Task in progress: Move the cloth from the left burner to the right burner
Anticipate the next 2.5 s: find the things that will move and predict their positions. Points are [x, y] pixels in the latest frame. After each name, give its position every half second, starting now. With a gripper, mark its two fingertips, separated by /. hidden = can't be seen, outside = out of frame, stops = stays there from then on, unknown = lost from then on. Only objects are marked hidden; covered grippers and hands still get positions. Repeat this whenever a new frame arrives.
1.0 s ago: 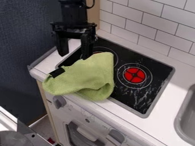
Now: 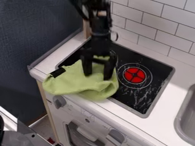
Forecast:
green cloth: [86, 78] [107, 77] [126, 79] [141, 82] [145, 82] [145, 82]
black robot gripper: [88, 75]/[107, 80] [109, 74]/[128, 79] [130, 75]/[149, 81] [145, 76]/[164, 83] [147, 55]/[165, 67] [142, 41]/[161, 54]

